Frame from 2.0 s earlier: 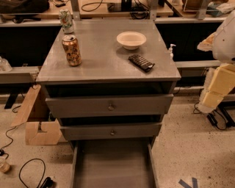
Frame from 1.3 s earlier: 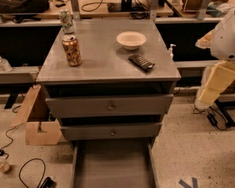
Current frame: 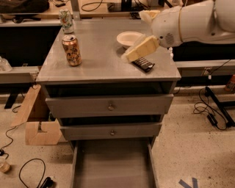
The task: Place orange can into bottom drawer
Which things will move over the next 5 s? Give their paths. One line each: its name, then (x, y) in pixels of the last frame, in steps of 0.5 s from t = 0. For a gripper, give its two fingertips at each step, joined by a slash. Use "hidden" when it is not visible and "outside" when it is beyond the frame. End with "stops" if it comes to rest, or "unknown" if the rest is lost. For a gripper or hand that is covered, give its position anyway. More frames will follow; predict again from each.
orange can: (72, 51) (72, 51) (72, 51) (72, 51) (72, 51) (70, 51) (68, 52) (65, 52) (65, 52) (66, 53) (72, 69)
robot gripper: (123, 60)/(140, 13) (113, 56)/(131, 10) (101, 54)/(120, 14) (78, 55)/(99, 23) (63, 56)/(86, 30) (59, 54)/(76, 34) (54, 51)/(66, 37) (53, 50)/(63, 38) (52, 49)/(64, 37) (51, 52)/(65, 35) (57, 70)/(71, 49)

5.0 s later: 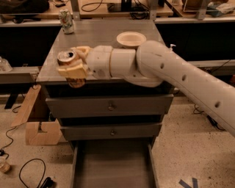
orange can: (72, 69) (79, 87) (81, 106) (85, 128) (89, 139) (92, 147) (91, 151) (94, 157) (96, 158) (98, 160) (100, 163)
robot gripper: (57, 70)/(71, 49) (64, 88)/(75, 68) (67, 109)/(77, 89) (72, 133)/(80, 114) (78, 144)/(85, 126) (81, 152)/(87, 136) (81, 155)/(86, 140) (84, 162)/(90, 147) (87, 163)/(93, 149) (91, 164)/(95, 152) (93, 167)/(97, 155)

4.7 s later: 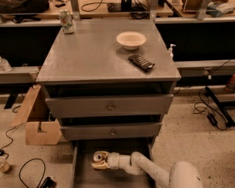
orange can: (99, 160) (101, 164) (101, 166) (100, 167) (99, 167) (100, 169) (101, 170) stops
robot gripper: (92, 164)/(96, 152) (93, 169)/(97, 156) (93, 171)/(97, 156) (92, 171)/(97, 155) (91, 172)/(97, 153) (95, 177)/(101, 152) (98, 181)/(104, 150) (104, 185)/(110, 149) (115, 186)/(120, 147) (126, 187)/(130, 146) (137, 175)/(145, 134)

